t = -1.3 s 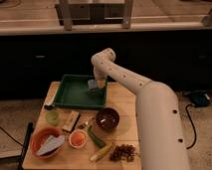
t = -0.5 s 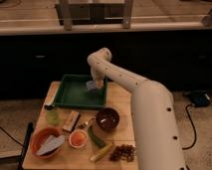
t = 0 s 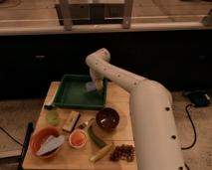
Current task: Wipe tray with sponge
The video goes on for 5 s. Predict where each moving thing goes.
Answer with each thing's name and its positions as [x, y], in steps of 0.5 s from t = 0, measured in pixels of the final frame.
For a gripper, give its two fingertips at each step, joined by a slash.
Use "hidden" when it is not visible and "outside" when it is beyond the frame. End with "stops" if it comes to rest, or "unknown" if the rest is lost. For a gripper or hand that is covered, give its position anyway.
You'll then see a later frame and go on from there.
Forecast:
blue-gray sponge: [91, 87] [90, 87] [89, 88] [88, 89] stops
robot's right gripper: [95, 85]/[95, 84] [95, 86]/[94, 85] [94, 87]/[93, 86] [93, 87]/[92, 86] stops

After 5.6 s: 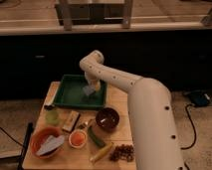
blue-gray sponge: [89, 90] [88, 90] [89, 90] [88, 94] [87, 98] [88, 100] [91, 98] [89, 98] [88, 99] [88, 100] [91, 97]
robot's right gripper: [92, 88]/[91, 87] [92, 88]/[91, 87] [92, 88]/[91, 87] [91, 89]/[90, 88] [89, 94]/[88, 94] [91, 99]/[90, 98] [94, 97]/[93, 96] [92, 94]/[91, 93] [85, 97]/[84, 96] [91, 97]/[90, 97] [94, 93]/[92, 92]

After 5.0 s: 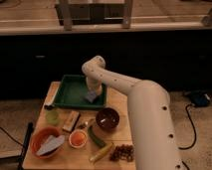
blue-gray sponge: [91, 97] [86, 97] [85, 101] [86, 98] [86, 96] [86, 99] [91, 99] [90, 96] [86, 98] [90, 100] [90, 99]
robot's right gripper: [94, 93]/[92, 92] [88, 94]/[87, 93] [87, 99]/[86, 98] [95, 94]/[94, 93] [89, 92]/[88, 91] [87, 97]/[86, 96] [95, 96]/[94, 95] [92, 92]/[91, 91] [87, 96]/[85, 95] [93, 98]/[91, 98] [95, 93]/[94, 92]

